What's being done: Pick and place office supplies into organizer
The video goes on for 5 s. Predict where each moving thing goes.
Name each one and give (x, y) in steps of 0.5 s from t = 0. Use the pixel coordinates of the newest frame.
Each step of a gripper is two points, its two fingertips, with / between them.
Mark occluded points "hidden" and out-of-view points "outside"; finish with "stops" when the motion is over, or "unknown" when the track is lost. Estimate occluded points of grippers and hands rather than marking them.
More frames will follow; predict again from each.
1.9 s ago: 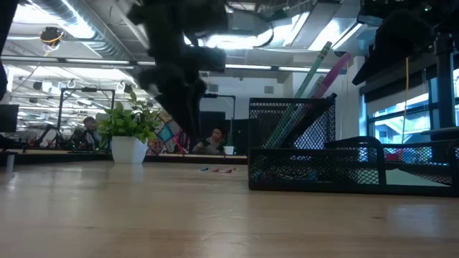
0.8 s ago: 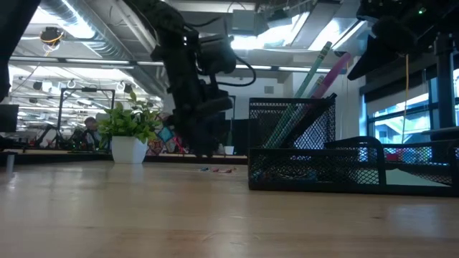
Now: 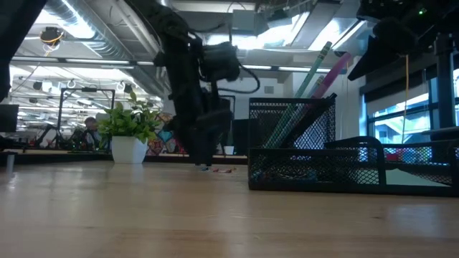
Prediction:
blue paper clip: (204, 169) (204, 169) (203, 169) (201, 170) (203, 152) (210, 107) (229, 92) (257, 97) (285, 102) (284, 131) (284, 153)
robot's left gripper: (200, 163)/(208, 164) (193, 172)/(201, 174) (192, 174)/(198, 175) (192, 174)/(196, 175) (192, 175)/(195, 175) (204, 120)/(206, 118) (231, 48)/(230, 44) (251, 29)/(250, 24) (281, 101)/(282, 100) (278, 141)/(279, 142) (277, 140)/(279, 143)

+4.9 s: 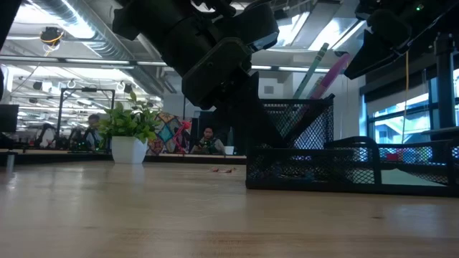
robot's left gripper: (277, 141)/(279, 143) (254, 101)/(254, 99) (205, 83)/(204, 82) (208, 116)/(215, 114) (216, 150)/(223, 150) (216, 160)/(226, 161) (209, 160)/(219, 161) (207, 167)/(216, 169) (202, 172)/(210, 174) (199, 173)/(207, 176) (195, 174)/(204, 176)

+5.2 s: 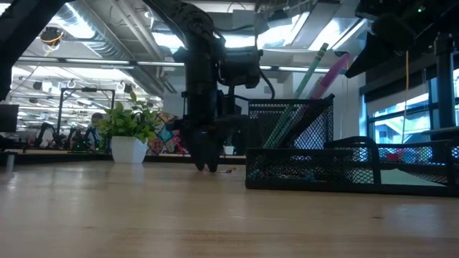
red paper clip: (209, 171) (209, 171) (208, 171) (210, 156) (217, 102) (229, 31) (263, 56) (277, 115) (278, 143) hidden hidden
robot's left gripper: (196, 175)/(205, 177) (200, 175)/(206, 176) (202, 175)/(206, 176) (204, 169)/(207, 170) (216, 111)/(217, 110) (226, 31)/(225, 28) (262, 36)/(263, 32) (277, 123)/(280, 123) (274, 137)/(277, 139) (272, 138)/(277, 141) (219, 66)/(220, 62)
robot's right gripper: (346, 72)/(348, 72) (346, 72)/(348, 72) (346, 72)/(348, 72) (346, 72)/(348, 72) (346, 72)/(348, 72) (341, 67)/(344, 68) stops

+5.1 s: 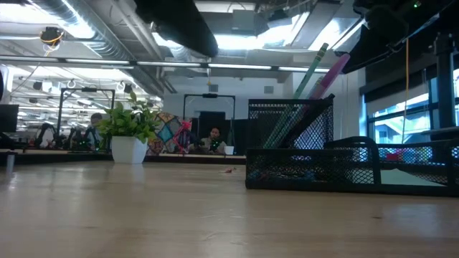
red paper clip: (227, 171) (227, 171) (227, 171) (227, 171) (227, 171) (226, 171) (226, 171) (225, 171) (224, 171) (227, 148) (235, 91)
robot's left gripper: (215, 56)/(216, 52) (208, 101)/(213, 99) (224, 137)/(232, 135) (230, 152)/(240, 151) (222, 158)/(231, 158) (219, 172)/(228, 173) (222, 171)/(231, 172) (221, 173)/(227, 173) (220, 173)/(223, 174) (219, 167)/(221, 167) (222, 103)/(224, 102)

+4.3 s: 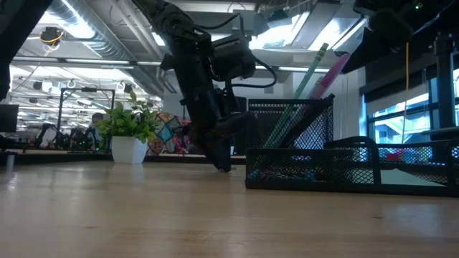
red paper clip: (224, 171) (232, 114) (239, 56) (255, 24) (292, 94) (288, 142) (283, 159) hidden hidden hidden hidden
robot's left gripper: (221, 173)/(223, 173) (228, 129)/(230, 128) (224, 55)/(225, 52) (258, 14)/(259, 10) (289, 100)/(292, 98) (285, 131)/(288, 131) (281, 135)/(287, 134) (227, 68)/(229, 62) (216, 81)/(220, 79) (220, 133)/(226, 132) (226, 146)/(235, 143)

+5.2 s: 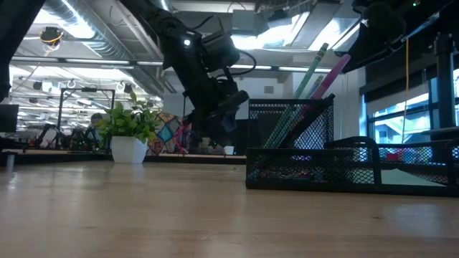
yellow paper clip: (234, 168) (234, 168) (234, 168) (233, 168) (233, 168) (232, 168) (232, 168) (242, 110) (255, 38) (282, 19) (302, 77)
robot's left gripper: (226, 144)/(236, 142) (227, 144)/(237, 143) (226, 166)/(237, 167) (225, 173)/(235, 174) (225, 174)/(233, 175) (226, 174)/(231, 175) (226, 174)/(229, 175) (221, 136)/(224, 136) (240, 50)/(242, 48) outside (298, 82)/(300, 80)

